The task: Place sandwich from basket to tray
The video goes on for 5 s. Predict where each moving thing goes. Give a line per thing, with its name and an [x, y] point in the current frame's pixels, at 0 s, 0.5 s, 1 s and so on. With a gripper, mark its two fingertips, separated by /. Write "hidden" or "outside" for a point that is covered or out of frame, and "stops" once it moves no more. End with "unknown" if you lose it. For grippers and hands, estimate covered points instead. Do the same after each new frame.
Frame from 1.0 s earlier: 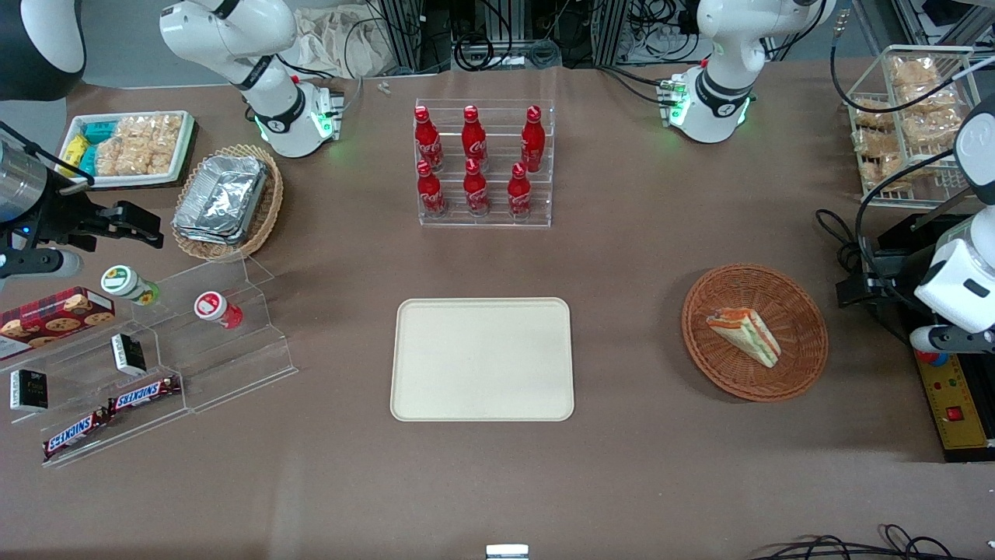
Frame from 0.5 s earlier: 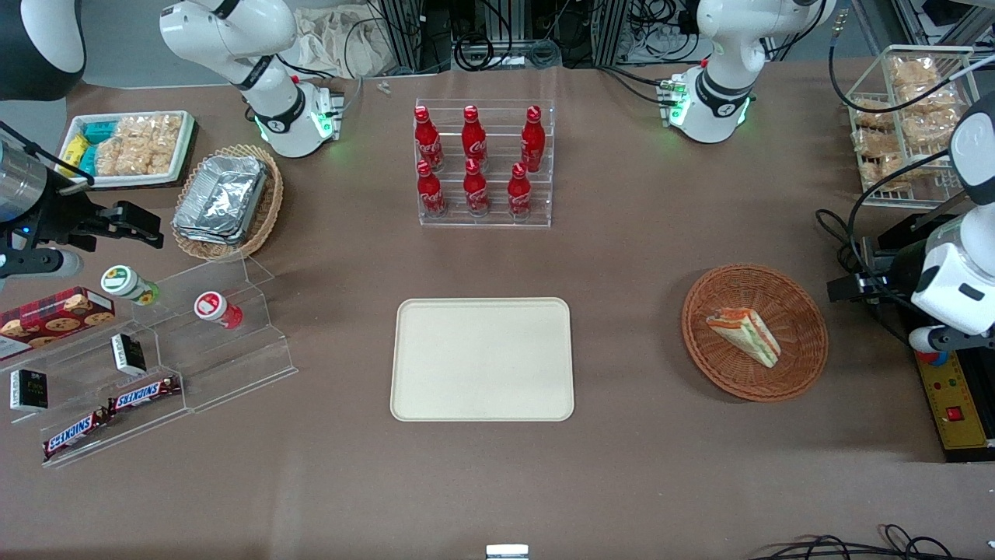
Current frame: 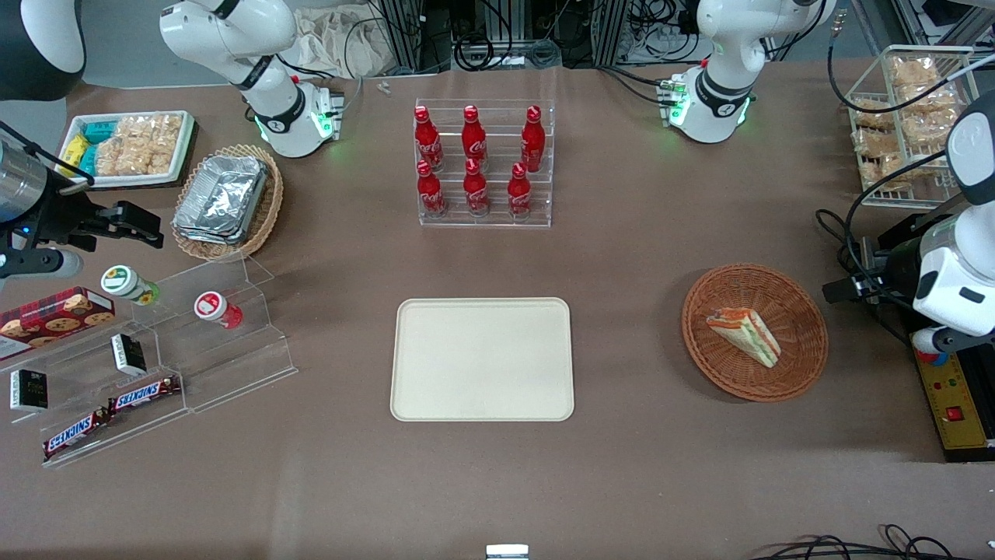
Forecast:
wrapped triangular sandwich: [746, 334] [746, 334] [746, 334] [746, 334] [746, 334] [746, 334] [753, 333] [706, 333] [647, 333] [587, 333] [560, 345]
gripper: [830, 305]/[885, 289] [801, 291]/[853, 282] [786, 299]/[835, 288] [765, 336]/[797, 308] [744, 352]/[768, 320] [738, 345]/[759, 317] [750, 340]/[758, 330] [786, 304]/[791, 298] [689, 290]/[697, 287] [572, 313]/[580, 313] [552, 335]/[559, 336]

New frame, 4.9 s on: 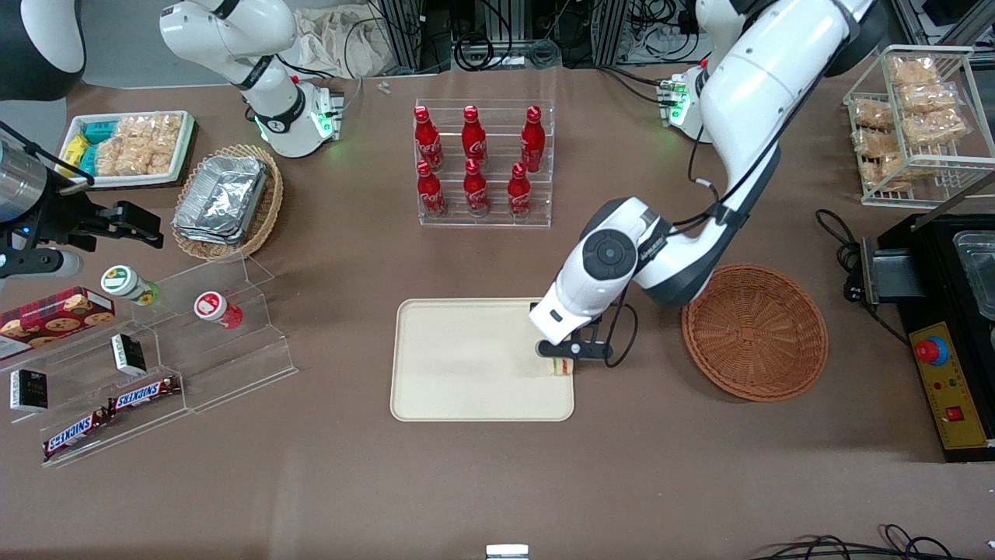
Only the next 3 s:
gripper: [552, 329]/[559, 329] [546, 346]/[553, 347] [533, 343]/[565, 345] [583, 330]/[633, 328] [698, 305]/[755, 288] [732, 298]/[792, 282] [791, 291]/[853, 279]

